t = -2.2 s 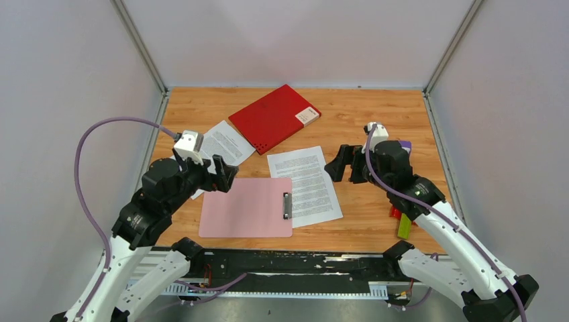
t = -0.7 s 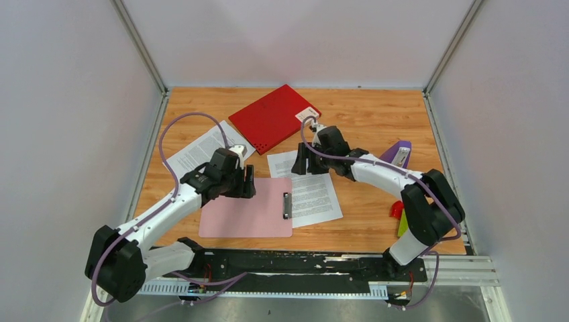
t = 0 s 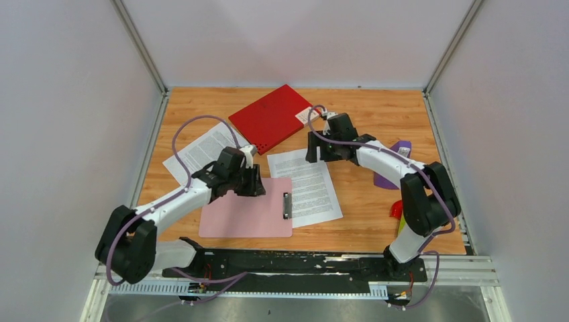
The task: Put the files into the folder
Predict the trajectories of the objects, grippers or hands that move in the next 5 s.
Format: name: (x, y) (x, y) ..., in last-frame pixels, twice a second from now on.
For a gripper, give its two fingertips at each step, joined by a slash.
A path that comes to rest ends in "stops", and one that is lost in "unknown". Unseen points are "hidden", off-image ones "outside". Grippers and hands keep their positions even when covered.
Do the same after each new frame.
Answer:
printed paper sheet: (303, 187) (303, 187) (303, 187) (303, 186) (303, 186) (303, 187) (303, 187) (303, 186) (303, 186) (303, 186) (313, 172)
robot's left gripper: (258, 191)/(265, 192) (292, 172)/(292, 172) (292, 178)/(292, 178) (293, 177)/(293, 177) (294, 177)/(294, 177) (294, 177)/(294, 177) (294, 177)/(294, 177) (295, 178)/(295, 178) (295, 178)/(295, 178) (296, 180)/(296, 180) (297, 154)/(305, 159)
robot's right gripper: (306, 159)/(325, 157) (315, 171)/(335, 171) (315, 177)/(333, 177) (311, 174)/(328, 176) (313, 165)/(326, 171) (324, 179)/(340, 185) (331, 206)/(348, 217) (325, 202)/(338, 216) (325, 190)/(335, 200) (325, 196)/(332, 201) (333, 170)/(333, 170)

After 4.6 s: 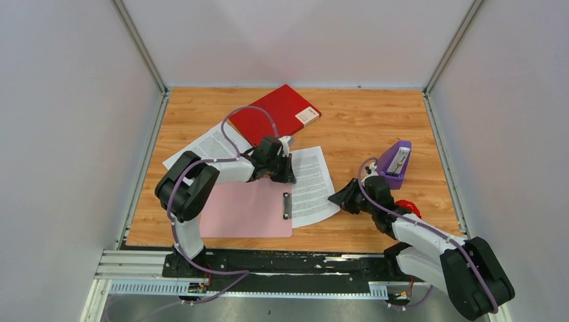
printed paper sheet: (303, 186) (316, 167) (318, 174) (312, 194) (311, 209) (308, 207) (310, 207) (287, 182) (244, 147) (216, 142) (207, 150)
robot's left gripper: (296, 181)/(296, 181) (299, 140)/(307, 149) (279, 135)/(286, 163) (288, 155)/(288, 183) (294, 157)/(289, 185) (303, 173)/(292, 199) (297, 185)/(296, 189) (282, 174)/(282, 174) (232, 146)/(232, 146) (206, 143)/(206, 143) (204, 155)/(204, 155)
robot's right gripper: (328, 197)/(331, 199) (331, 162)/(332, 162) (326, 170)/(327, 169) (331, 196)/(331, 196) (321, 206)/(321, 206) (322, 202)/(322, 201) (323, 197)/(323, 196) (321, 181)/(331, 167) (313, 177)/(327, 177) (281, 192)/(294, 191) (283, 203)/(292, 201)

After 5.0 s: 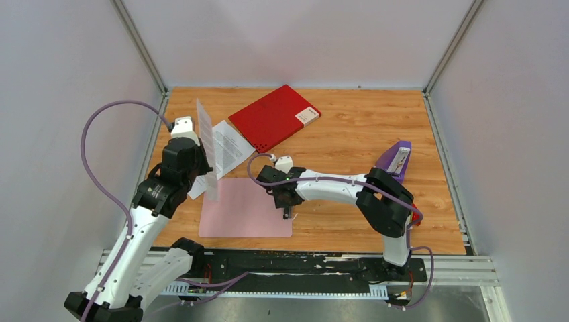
printed paper sheet: (207, 150) (226, 160) (251, 189) (264, 188) (273, 188) (277, 191) (280, 195) (282, 197) (283, 199) stops
pink clipboard: (246, 207) (259, 204) (292, 197) (296, 196) (298, 196) (297, 196) (296, 197) (294, 197) stops
robot's left gripper: (204, 155)/(204, 155) (226, 158)/(226, 158) (250, 182)/(250, 182) (259, 179)/(259, 179) (259, 171)/(259, 171) (263, 171)/(263, 171) (268, 176)/(268, 176) (269, 178)/(269, 178) (272, 180)/(272, 180) (276, 179)/(276, 179) (277, 180)/(277, 180)
robot's right gripper: (284, 202)/(292, 201) (298, 198)/(303, 197) (329, 192)/(334, 191) (330, 189)/(339, 187) (330, 190)/(339, 188) (332, 191)/(340, 189) (331, 190)/(338, 188) (327, 189)/(333, 188) stops

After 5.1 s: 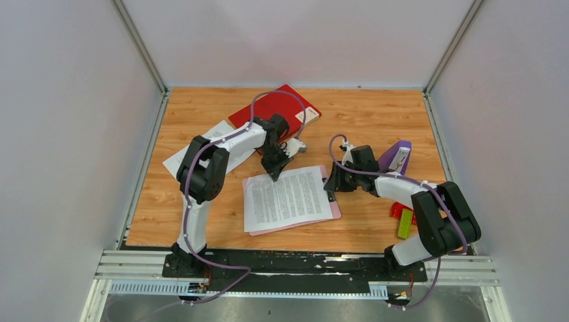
robot's left gripper: (276, 181)/(276, 181) (277, 180)/(277, 180) (280, 181)/(280, 181) (279, 179)/(279, 179) (279, 179)/(279, 179) (279, 179)/(279, 179) (279, 180)/(279, 180) (278, 180)/(282, 182) (275, 175)/(283, 180) (270, 156)/(283, 165) (255, 167)/(265, 172)

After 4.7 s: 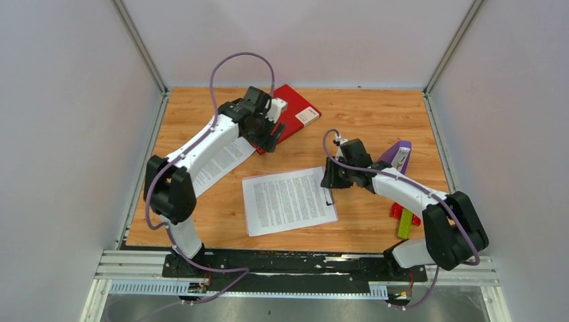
printed paper sheet: (289, 201) (290, 202) (312, 190) (320, 176) (325, 168) stops
pink clipboard: (289, 201) (290, 202) (312, 190) (320, 176) (325, 168) stops
red folder with black interior: (274, 118) (274, 118) (274, 118) (274, 118) (274, 118) (273, 118) (270, 118) (268, 119) (275, 121) (278, 114) (267, 103)
printed paper sheet: (209, 158) (209, 158) (209, 158) (209, 158) (209, 158) (208, 158) (204, 159) (198, 161) stops
robot's left gripper: (260, 142)/(274, 151) (250, 178)/(262, 182) (217, 147)/(242, 150) (231, 137)/(248, 132) (239, 131)/(253, 123) (242, 135)/(254, 127) (239, 134)/(251, 128) (236, 134)/(247, 129) (244, 130)/(253, 126) (238, 116)/(251, 112) (207, 91)/(225, 80)
robot's right gripper: (321, 185)/(328, 185) (319, 189)/(323, 189) (336, 171)/(339, 171) (345, 149)/(351, 150) (313, 117)/(326, 117) (308, 105)/(321, 105) (307, 113)/(313, 114) (305, 113)/(309, 115) (304, 124)/(305, 127) (302, 119)/(302, 119) (292, 120)/(292, 120)

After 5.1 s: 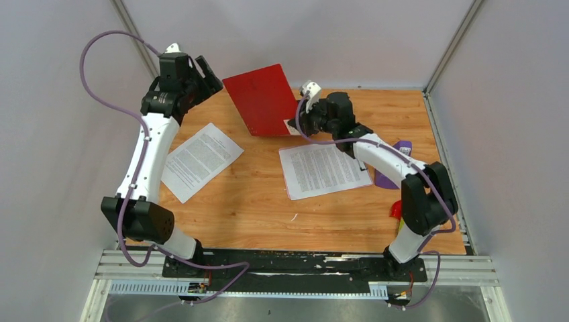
red folder with black interior: (263, 102) (274, 132) (280, 150) (275, 159) (274, 170) (272, 175) (272, 181) (275, 183) (278, 186) stops
robot's left gripper: (202, 94)/(220, 82) (203, 109)/(222, 96) (213, 144)/(229, 132) (222, 147)/(222, 147) (225, 148)/(225, 148) (228, 151)/(230, 151) (234, 147)/(234, 147) (237, 152)/(237, 152) (234, 155)/(234, 155) stops
robot's right gripper: (289, 122)/(289, 121) (276, 156)/(277, 156) (268, 170)/(269, 169) (265, 193)/(273, 176) (273, 187)/(282, 170) (275, 174)/(284, 166) (288, 173)/(297, 169) (284, 187)/(290, 185) (282, 199)/(286, 198) stops

